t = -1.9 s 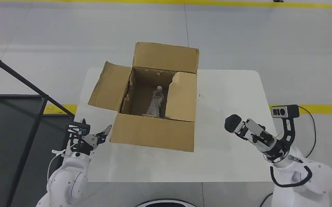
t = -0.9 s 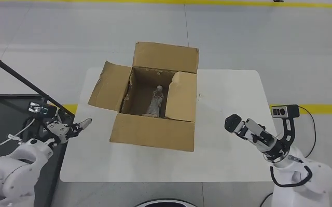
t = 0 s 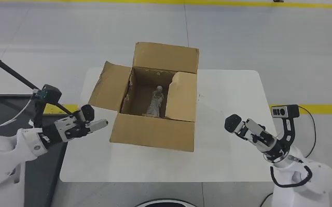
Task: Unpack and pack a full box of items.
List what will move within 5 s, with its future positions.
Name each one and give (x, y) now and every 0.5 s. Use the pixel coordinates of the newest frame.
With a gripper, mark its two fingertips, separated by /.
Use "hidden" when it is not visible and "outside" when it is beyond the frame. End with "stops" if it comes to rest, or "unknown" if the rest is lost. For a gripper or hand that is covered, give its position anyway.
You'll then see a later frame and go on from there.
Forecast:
robot's left gripper: (91, 109)/(107, 124) (120, 110)/(134, 123) (138, 106)/(153, 118) (146, 105)/(161, 115) (156, 98)/(173, 103) (164, 102)/(180, 105) (177, 104)/(190, 110) (196, 109)/(207, 117) (201, 101)/(214, 107) (208, 101)/(211, 101) (217, 103)/(217, 103)
robot's right gripper: (248, 122)/(226, 119) (248, 122)/(226, 119) (257, 122)/(233, 119) (265, 125)/(238, 120) stops

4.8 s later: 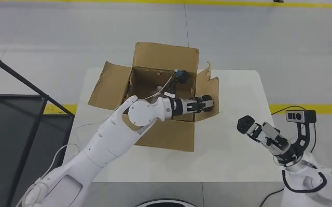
robot's left gripper: (214, 102)/(214, 102) (216, 100)/(216, 100) (213, 100)/(213, 100) (209, 99)/(209, 99) (208, 101)/(209, 101) (211, 89)/(211, 89) (177, 80)/(186, 81) (138, 84)/(159, 88) (134, 83)/(153, 86) (99, 86)/(100, 85) (93, 84)/(89, 84)
robot's right gripper: (265, 125)/(238, 120) (265, 125)/(238, 120) (265, 125)/(238, 120) (265, 125)/(238, 120) (265, 125)/(238, 120) (265, 125)/(238, 120) (265, 125)/(238, 120) (265, 125)/(238, 120) (265, 125)/(238, 120) (265, 125)/(238, 120) (250, 113)/(234, 112)

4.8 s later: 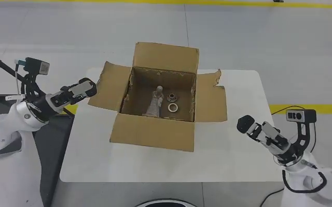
robot's right gripper: (264, 124)/(238, 119) (219, 101)/(224, 105) (201, 96)/(211, 101) (162, 93)/(190, 91) (158, 96)/(186, 93) (139, 90)/(172, 90) (138, 97)/(170, 99) (139, 95)/(170, 98) (141, 97)/(171, 101) (142, 100)/(171, 104) (150, 104)/(165, 106)

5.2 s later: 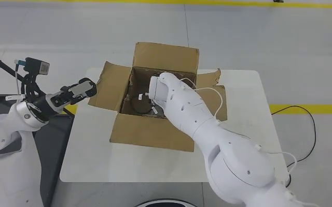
clear plastic bottle: (157, 103) (157, 103) (157, 104) (155, 100) (153, 97) (153, 97) (156, 98) (162, 101) (168, 102) (173, 103) (173, 103)
robot's right gripper: (152, 104)/(164, 106) (144, 101)/(168, 104) (149, 106)/(166, 107) (150, 102)/(159, 104) (147, 97)/(156, 99) (145, 93)/(154, 96) (148, 97)/(157, 100) (154, 105)/(164, 106) (162, 107)/(172, 107) (168, 109)/(178, 109) (164, 106)/(174, 107)

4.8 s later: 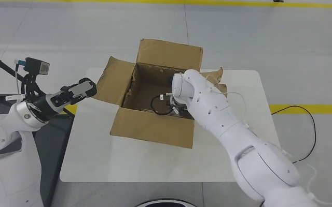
clear plastic bottle: (176, 103) (170, 103) (167, 102) (166, 102) (166, 102) (166, 103) (166, 103) (165, 103) (165, 102) (162, 98) (160, 93)
robot's right gripper: (169, 108)/(178, 108) (161, 102)/(171, 104) (159, 103)/(169, 103) (159, 105)/(169, 105) (155, 104)/(173, 105) (148, 102)/(176, 103) (149, 105)/(177, 105) (150, 107)/(177, 108) (156, 107)/(169, 107) (154, 100)/(167, 102) (152, 96)/(165, 98)

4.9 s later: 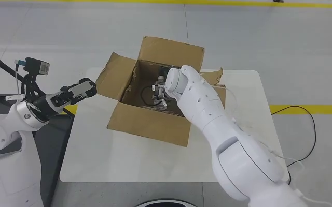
clear plastic bottle: (160, 94) (158, 89) (157, 86) (158, 84) (160, 77) (167, 73) (170, 72) (194, 64) (217, 68) (240, 86) (257, 106)
robot's right gripper: (153, 97)/(165, 99) (151, 92)/(164, 95) (149, 90)/(162, 92) (150, 90)/(163, 92) (151, 80)/(164, 82) (160, 83)/(175, 84) (161, 81)/(177, 82) (187, 75)/(205, 74) (195, 76)/(215, 74) (226, 93)/(247, 91) (239, 110)/(259, 109)

